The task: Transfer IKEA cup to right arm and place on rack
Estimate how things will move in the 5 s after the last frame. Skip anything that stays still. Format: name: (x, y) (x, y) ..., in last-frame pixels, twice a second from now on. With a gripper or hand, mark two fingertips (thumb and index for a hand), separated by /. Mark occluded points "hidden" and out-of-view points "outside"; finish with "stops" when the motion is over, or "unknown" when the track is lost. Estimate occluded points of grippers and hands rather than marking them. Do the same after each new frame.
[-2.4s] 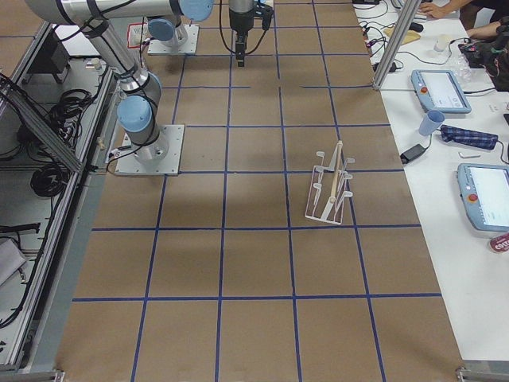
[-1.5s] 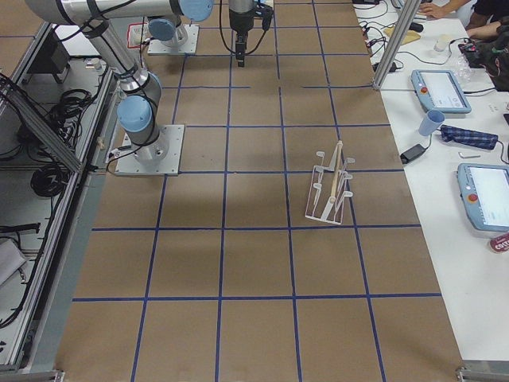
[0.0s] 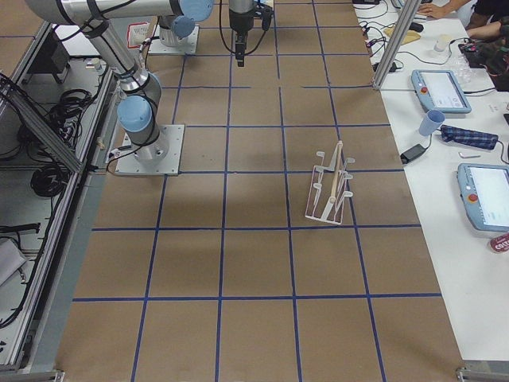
human hand: (426, 4)/(417, 9) (426, 5)/(416, 10) (425, 5)/(416, 10) (425, 6)/(416, 11) (435, 15)/(424, 17) (444, 23)/(433, 22) stops
robot's right gripper: (244, 50)/(241, 66) (243, 49)/(240, 65) (243, 46)/(241, 63) (243, 44)/(241, 62) (243, 44)/(241, 62) (245, 37)/(243, 57) (249, 14)/(249, 38) outside/(259, 18) outside/(258, 14) stops

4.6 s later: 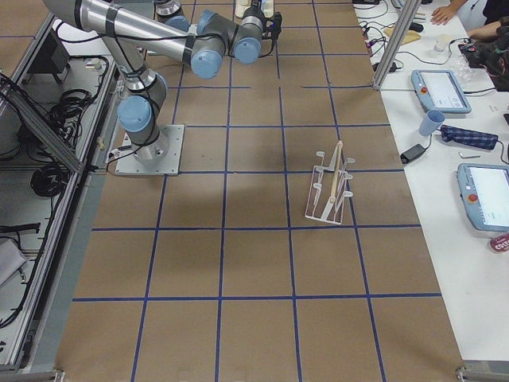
pale pink cup: hidden hidden hidden hidden hidden hidden hidden hidden hidden (260, 5) (260, 24)
robot's right gripper: outside/(257, 13) outside/(256, 15) outside/(258, 15) outside/(257, 13) outside/(256, 11) outside/(255, 7) outside/(254, 4) outside/(254, 4) outside/(256, 4) outside/(264, 10) (269, 21)/(262, 38)

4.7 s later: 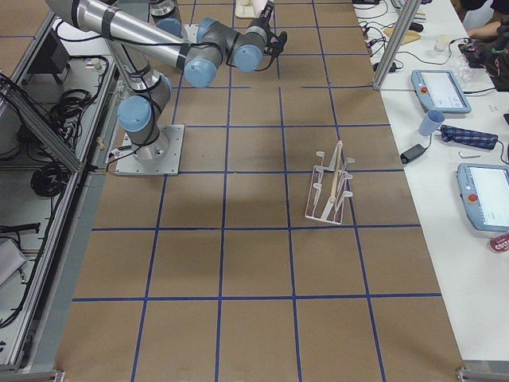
pale pink cup: (260, 5) (259, 37) (259, 70) (277, 91) (297, 111) (307, 126) (315, 141) (317, 145) (317, 148) (317, 151) (317, 157)
robot's right gripper: (271, 5)/(264, 21) (268, 32)/(262, 49) (265, 58)/(263, 74) (276, 79)/(280, 93) (296, 98)/(306, 109) (310, 117)/(322, 127) (315, 130)/(327, 140) (315, 134)/(327, 145) (316, 137)/(328, 147) (316, 140)/(328, 150) (315, 144)/(327, 155)

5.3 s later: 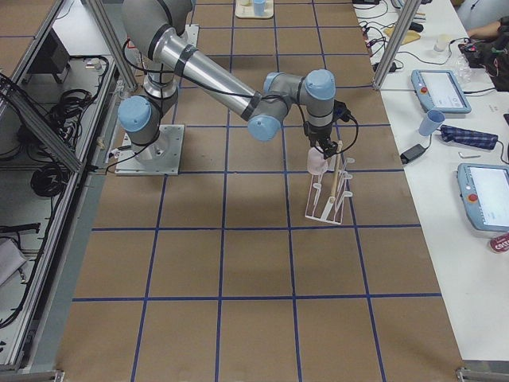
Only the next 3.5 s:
robot's right gripper: (314, 147)/(326, 158) (312, 144)/(328, 159) (305, 130)/(319, 147) (285, 93)/(291, 113) (267, 62)/(267, 80) (245, 57)/(242, 73) (240, 57)/(237, 72) (251, 52)/(249, 68)

